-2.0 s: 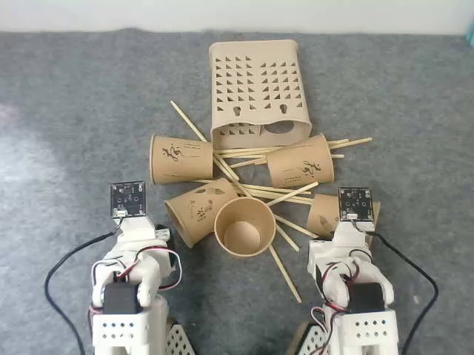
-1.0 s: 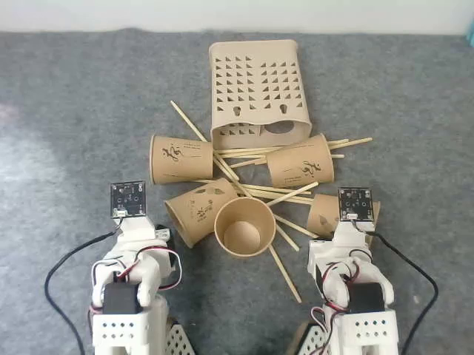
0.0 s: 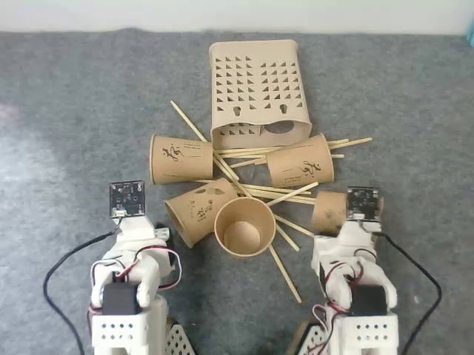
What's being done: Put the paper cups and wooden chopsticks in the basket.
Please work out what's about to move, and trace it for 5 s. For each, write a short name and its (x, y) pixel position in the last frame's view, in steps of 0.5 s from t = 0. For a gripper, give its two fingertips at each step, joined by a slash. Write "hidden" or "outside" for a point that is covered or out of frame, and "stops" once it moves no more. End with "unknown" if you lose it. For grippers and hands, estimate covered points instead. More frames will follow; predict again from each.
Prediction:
beige plastic basket: (260, 94) (260, 94) (260, 94) (260, 94) (259, 93) (257, 92) (255, 90) (253, 89) (251, 87) (247, 86) (243, 81)
paper cup with leaf print: (348, 215) (360, 200) stops
left gripper: (141, 229)/(155, 228) (136, 214)/(150, 212) (125, 184)/(151, 180) (172, 149)/(193, 152) (202, 134)/(219, 139) (210, 130)/(226, 136) (213, 128)/(228, 132) (208, 125)/(220, 128) (203, 122)/(212, 124) (194, 106)/(201, 107) (186, 80)/(194, 80)
right gripper: (343, 235)/(330, 234) (369, 217)/(355, 213) (371, 218)/(358, 214) (378, 217)/(367, 213) stops

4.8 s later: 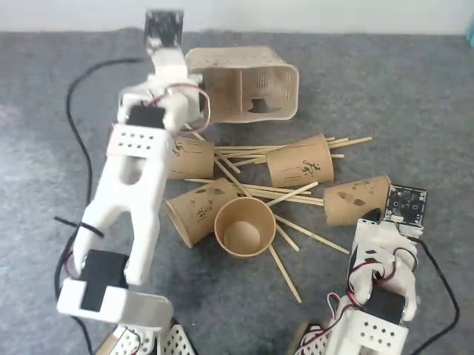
beige plastic basket: (242, 84) (245, 75) (243, 67) (240, 60) (239, 66) (240, 66) (239, 73) (237, 80) (234, 78) stops
left gripper: (186, 85)/(193, 85) (187, 72)/(194, 72) (188, 62)/(195, 61) (184, 55)/(207, 48) (188, 59)/(198, 56) (189, 62)/(196, 61) (188, 64)/(194, 62) (185, 64)/(197, 61) (176, 60)/(204, 51) (155, 56)/(185, 44) (154, 60)/(185, 49)

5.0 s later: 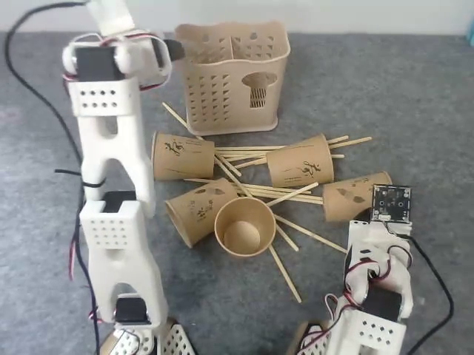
beige plastic basket: (233, 78) (232, 78) (234, 82) (248, 82) (262, 82) (265, 83) (259, 86) stops
paper cup with leaf print: (358, 197) (358, 197) (358, 197) (358, 197) (358, 197) (358, 197) (358, 197) (358, 197) (358, 199) (359, 215) (360, 223)
left gripper: (154, 60)/(185, 49) (169, 60)/(196, 53) (184, 62)/(192, 61) (198, 66)/(206, 65) (212, 70)/(219, 70) (214, 71)/(221, 71) (206, 69)/(213, 69) (202, 63)/(226, 60) (162, 84)/(199, 77) (126, 137)/(158, 129) (127, 158)/(156, 149)
right gripper: (375, 216)/(364, 212) (375, 216)/(364, 212) (375, 216)/(364, 212) (375, 216)/(364, 212) (375, 216)/(364, 212) (375, 216)/(364, 212) (375, 216)/(364, 212) (375, 216)/(364, 212) (373, 218)/(362, 214) (379, 210)/(368, 205) (386, 208)/(375, 204)

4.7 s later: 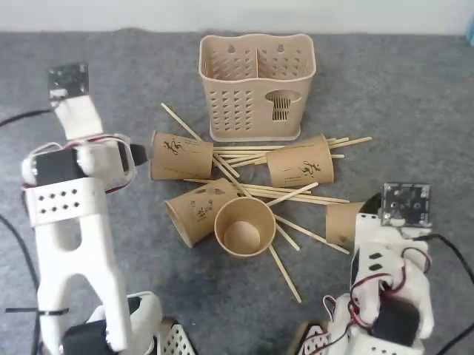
paper cup with calligraphy: (180, 157) (181, 156) (181, 155) (179, 154) (179, 154) (180, 153) (180, 154) (179, 155) (180, 155) (182, 155) (190, 155)
left gripper: (118, 162)/(148, 153) (133, 156)/(161, 147) (147, 149)/(174, 140) (153, 144)/(166, 140) (146, 144)/(156, 141) (152, 142)/(165, 138) (156, 143)/(166, 141) (154, 146)/(163, 143) (119, 147)/(128, 145) (133, 149)/(142, 145) (155, 144)/(165, 139)
right gripper: (384, 203)/(373, 199) (387, 211)/(376, 207) (389, 218)/(379, 216) (390, 220)/(381, 217) (393, 221)/(384, 219) (392, 222)/(383, 220) (392, 223)/(382, 220) (392, 223)/(382, 220) (390, 224)/(381, 222) stops

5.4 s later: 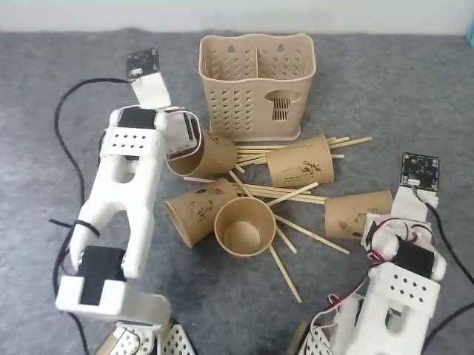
paper cup with calligraphy: (201, 152) (200, 146) (201, 142) (202, 141) (204, 141) (218, 114) (234, 81) (250, 47) (275, 34) (288, 43) (283, 70)
left gripper: (178, 144)/(196, 135) (175, 139)/(201, 125) (174, 136)/(201, 122) (177, 139)/(196, 130) (181, 141)/(190, 138) (190, 119)/(199, 116) (201, 91)/(211, 88) (212, 62)/(223, 59) (243, 48)/(253, 46) (259, 42)/(281, 34) (238, 48)/(280, 29)

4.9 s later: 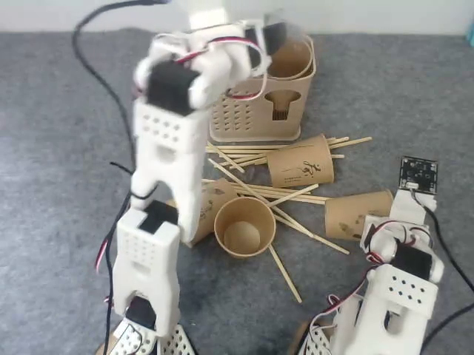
paper cup with leaf print: (360, 216) (355, 213) (347, 195) (358, 210) (368, 214) (369, 214) (368, 220) stops
paper cup with calligraphy: (301, 163) (301, 163) (301, 151) stops
left gripper: (247, 45)/(289, 28) (203, 58)/(247, 34) (190, 67)/(238, 39) (166, 96)/(208, 75) (146, 127)/(181, 112) (138, 154)/(170, 140) (133, 176)/(163, 162) (141, 187)/(169, 177) (156, 196)/(182, 187) (175, 201)/(198, 189) (177, 204)/(191, 194)
right gripper: (386, 227)/(376, 225) (377, 224)/(367, 223) (369, 218)/(360, 217) (380, 208)/(371, 208) (393, 191)/(383, 192) (397, 136)/(387, 137) (400, 110)/(388, 111) (405, 196)/(393, 195) (398, 218)/(387, 217) (396, 220)/(385, 218) (394, 222)/(382, 221)

